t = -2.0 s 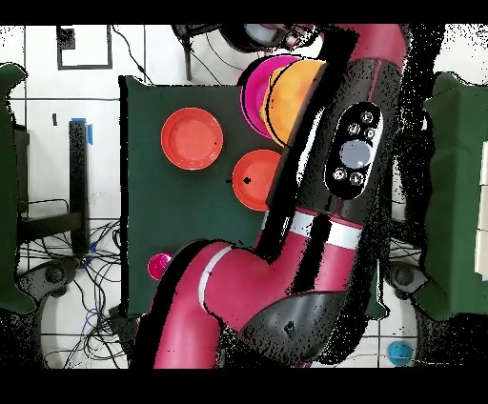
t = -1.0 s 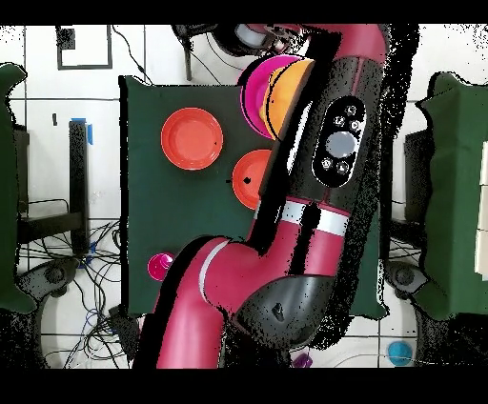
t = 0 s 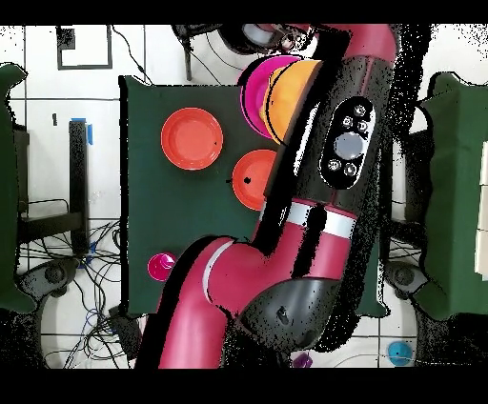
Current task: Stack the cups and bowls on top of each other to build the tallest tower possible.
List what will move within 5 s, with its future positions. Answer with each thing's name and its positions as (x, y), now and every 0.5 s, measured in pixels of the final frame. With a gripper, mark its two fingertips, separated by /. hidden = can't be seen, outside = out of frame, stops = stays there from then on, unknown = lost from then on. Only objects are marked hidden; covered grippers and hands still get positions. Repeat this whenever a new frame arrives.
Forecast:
gripper: (262, 34)/(279, 44) (263, 28)/(281, 39) (266, 29)/(285, 38) (276, 32)/(295, 39) (281, 35)/(299, 42) (292, 33)/(311, 41) (296, 31)/(315, 39) (287, 32)/(306, 41) (284, 32)/(303, 40) stops

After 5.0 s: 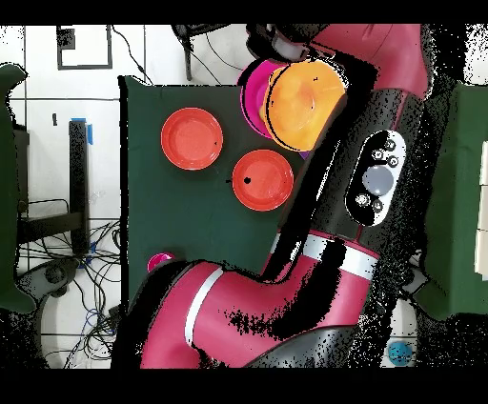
gripper: (284, 30)/(303, 39) (283, 29)/(301, 38) (280, 30)/(299, 39) (270, 32)/(289, 40) (267, 34)/(285, 42) (267, 34)/(285, 42) (267, 36)/(285, 44) (267, 37)/(285, 45) (267, 37)/(285, 45) (269, 35)/(287, 43) (269, 43)/(287, 51)

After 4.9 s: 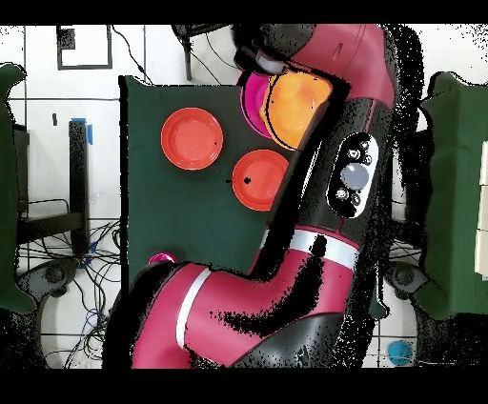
gripper: (270, 42)/(287, 50) (266, 48)/(283, 56) (268, 54)/(285, 63) (271, 47)/(289, 56) (267, 37)/(286, 46) (267, 47)/(284, 56) (263, 59)/(279, 68) (265, 64)/(282, 73) (273, 65)/(290, 74) (279, 60)/(295, 69) (276, 59)/(292, 68)

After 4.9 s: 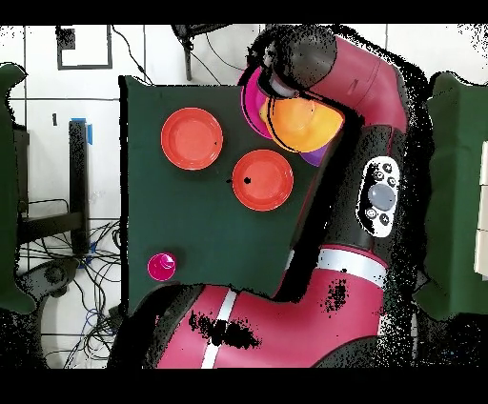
large orange bowl: (306, 107) (306, 107) (306, 107) (306, 107) (306, 107) (303, 105) (295, 102) (285, 98) (280, 96) (283, 97) (287, 98)
gripper: (277, 59)/(293, 68) (276, 59)/(292, 68) (278, 63)/(294, 71) (276, 67)/(292, 75) (273, 66)/(288, 75) (265, 66)/(281, 74) (253, 67)/(269, 74) (242, 63)/(258, 70) (237, 59)/(254, 65) (242, 69)/(259, 75) (244, 58)/(264, 64)

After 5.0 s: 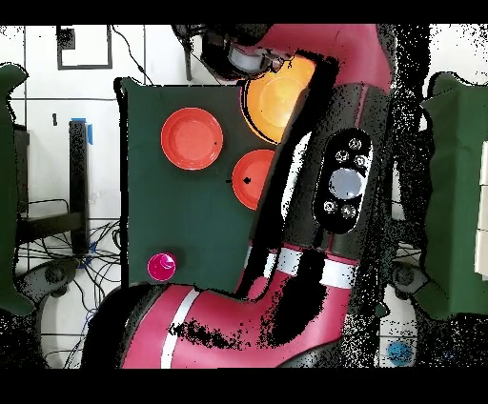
gripper: (244, 57)/(264, 63) (243, 31)/(264, 38) (239, 24)/(262, 31) (220, 22)/(242, 29) (203, 29)/(223, 35) (206, 30)/(225, 38) (231, 25)/(249, 35) (225, 23)/(241, 34) (208, 18)/(224, 28) (206, 10)/(223, 22) (211, 11)/(227, 22)

